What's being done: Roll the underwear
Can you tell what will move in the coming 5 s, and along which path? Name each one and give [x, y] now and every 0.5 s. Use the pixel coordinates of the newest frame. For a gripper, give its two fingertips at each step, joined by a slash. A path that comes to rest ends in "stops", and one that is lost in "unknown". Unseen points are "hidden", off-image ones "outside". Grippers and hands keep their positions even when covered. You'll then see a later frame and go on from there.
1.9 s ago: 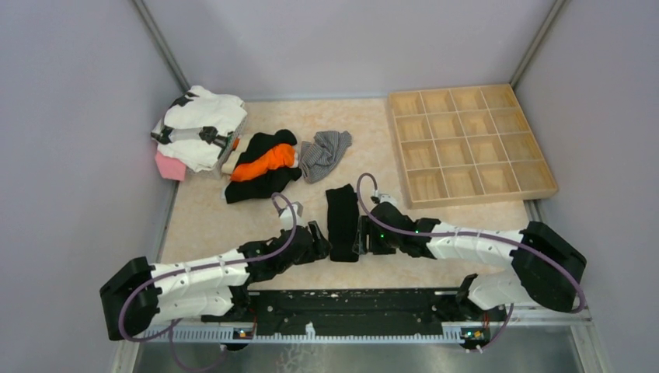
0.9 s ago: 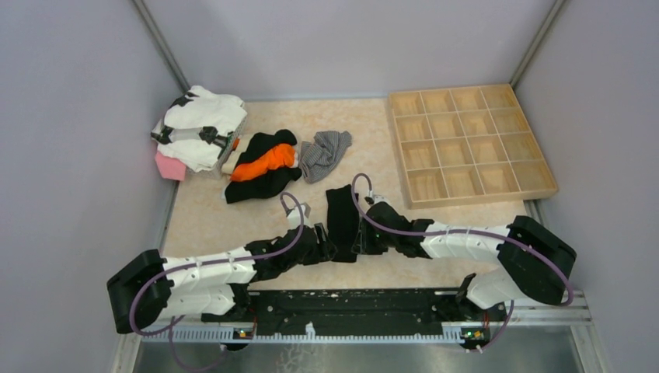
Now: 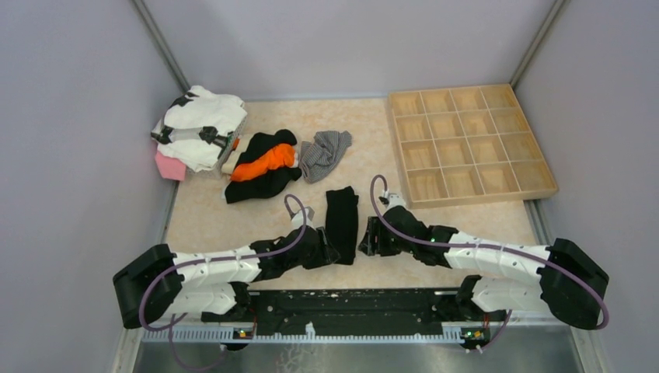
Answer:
black underwear: [341, 225] [339, 226] [337, 228] [337, 228] [336, 228] [336, 228] [336, 228] [336, 229] [338, 233] [341, 238] [342, 242]
robot's left gripper: [327, 258]/[339, 255] [332, 258]/[338, 256] [317, 258]/[324, 256] [311, 258]/[323, 257] [303, 247]/[317, 244] [299, 251]/[313, 247] [298, 253]/[312, 249] [298, 253]/[313, 249] [305, 246]/[315, 245] [336, 241]/[336, 241] [335, 247]/[335, 247]
robot's right gripper: [360, 246]/[373, 246] [366, 234]/[381, 230] [353, 247]/[361, 226] [352, 263]/[342, 241] [347, 270]/[332, 252] [340, 267]/[329, 254] [339, 264]/[331, 252] [336, 263]/[333, 258] [337, 263]/[336, 262] [340, 270]/[339, 268] [343, 274]/[342, 272]

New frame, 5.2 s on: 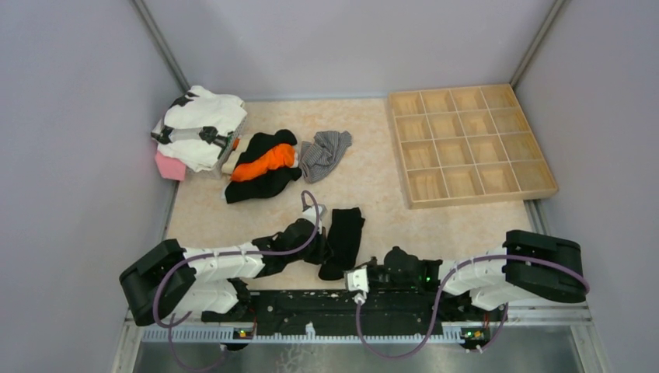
robot's left gripper: [332, 253]/[332, 253] [333, 254]/[333, 254] [334, 260]/[334, 260] [331, 250]/[331, 250] [335, 243]/[335, 243] [335, 240]/[335, 240] [332, 244]/[332, 244] [329, 239]/[329, 239] [336, 246]/[336, 246] [332, 248]/[332, 248] [329, 250]/[329, 250]
robot's right gripper: [342, 274]/[342, 272] [343, 274]/[343, 272] [350, 268]/[351, 267] [356, 265]/[357, 264] [356, 262]/[357, 261] [355, 258]/[356, 257] [352, 256]/[353, 256] [349, 254]/[350, 253] [347, 253]/[348, 252] [346, 253]/[349, 251] [343, 241]/[353, 236]

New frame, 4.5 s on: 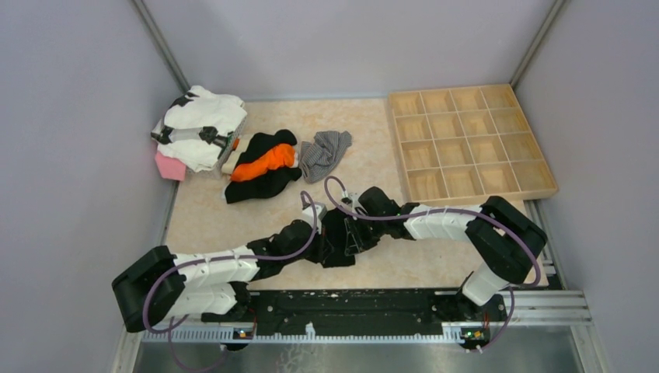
black underwear: [337, 237] [335, 238] [333, 238] [333, 238] [333, 238] [333, 238] [329, 247] [326, 256] stops
robot's left gripper: [333, 248]/[333, 248] [329, 250]/[329, 250] [329, 250]/[329, 250] [329, 250]/[329, 250] [330, 249]/[330, 249] [330, 249]/[330, 249] [323, 246]/[323, 246] [322, 252]/[322, 252] stops
robot's right gripper: [346, 253]/[349, 252] [343, 243]/[353, 238] [351, 236]/[359, 222] [343, 267]/[338, 251] [346, 264]/[340, 251] [340, 255]/[339, 253] [339, 268]/[339, 266] [331, 275]/[331, 274] [329, 274]/[329, 273] [329, 269]/[329, 268] [331, 267]/[331, 266]

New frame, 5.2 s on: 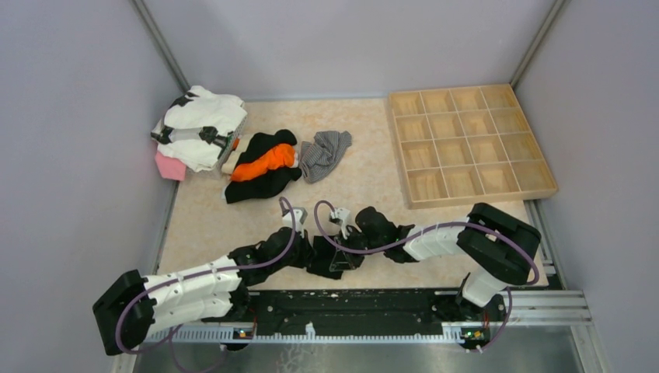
black underwear: [327, 257] [327, 257] [328, 255] [328, 253] [328, 252] [331, 249] [333, 246] [335, 245] [336, 244] [339, 244] [345, 242]
robot's left gripper: [315, 252]/[315, 252] [313, 241]/[313, 241] [317, 239]/[317, 239] [328, 244]/[328, 244] [329, 251]/[329, 251] [329, 251]/[329, 251] [327, 254]/[327, 254] [324, 250]/[324, 250] [330, 247]/[330, 247] [332, 246]/[332, 246] [338, 244]/[338, 244]
robot's right gripper: [332, 266]/[332, 265] [333, 265]/[334, 264] [335, 262]/[336, 261] [335, 260]/[336, 260] [335, 260]/[336, 259] [336, 257]/[337, 257] [340, 254]/[341, 253] [340, 253]/[342, 253] [342, 253]/[343, 252] [343, 252]/[344, 252] [347, 252]/[354, 250]

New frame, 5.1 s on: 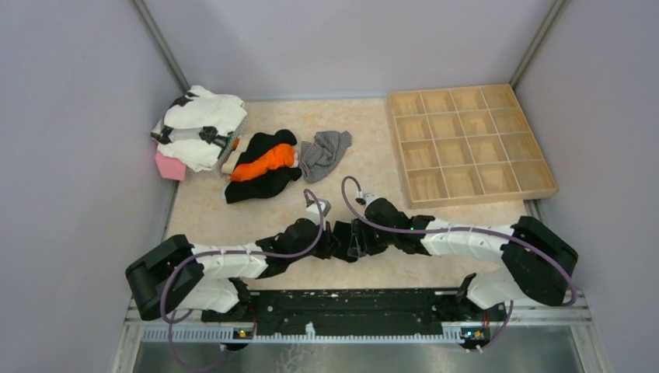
black underwear: [347, 241] [352, 239] [353, 239] [350, 239] [348, 239] [348, 238] [348, 237] [348, 237] [347, 237] [336, 250] [328, 258]
robot's left gripper: [339, 243]/[339, 243] [345, 242]/[345, 242] [348, 243]/[348, 243] [347, 245]/[347, 245] [342, 244]/[342, 244] [343, 244]/[343, 244] [344, 243]/[344, 243] [344, 243]/[344, 243] [344, 243]/[344, 243] [325, 247]/[325, 247] [320, 252]/[320, 252]
robot's right gripper: [349, 252]/[359, 249] [368, 241]/[372, 240] [376, 231]/[380, 231] [351, 225]/[355, 224] [365, 211]/[375, 205] [355, 247]/[355, 230] [363, 263]/[357, 247] [359, 252]/[354, 238] [356, 245]/[356, 244] [345, 259]/[345, 258] [339, 268]/[339, 267]

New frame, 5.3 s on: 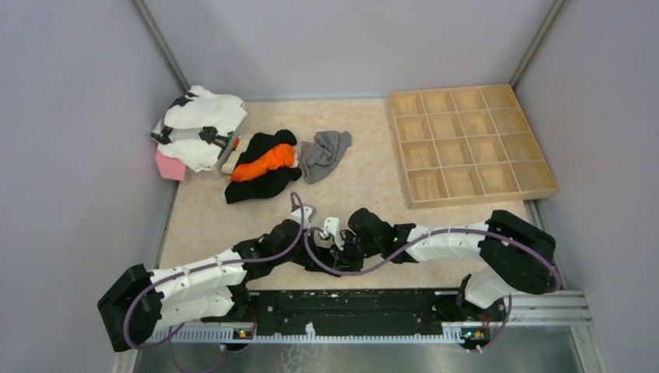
black underwear: [323, 261] [324, 260] [331, 260] [337, 259] [340, 258] stops
robot's left gripper: [319, 252]/[319, 252] [316, 251]/[316, 251] [310, 246]/[310, 246] [324, 243]/[324, 243] [335, 248]/[335, 248] [338, 246]/[338, 246] [341, 245]/[341, 245] [341, 247]/[341, 247] stops
robot's right gripper: [334, 268]/[334, 267] [333, 268]/[333, 267] [337, 267]/[338, 267] [346, 263]/[346, 263] [349, 262]/[350, 262] [350, 261]/[351, 261] [351, 262]/[352, 262] [352, 262]/[355, 262] [359, 261]/[375, 259] [346, 251]/[368, 241] [340, 253]/[359, 246]

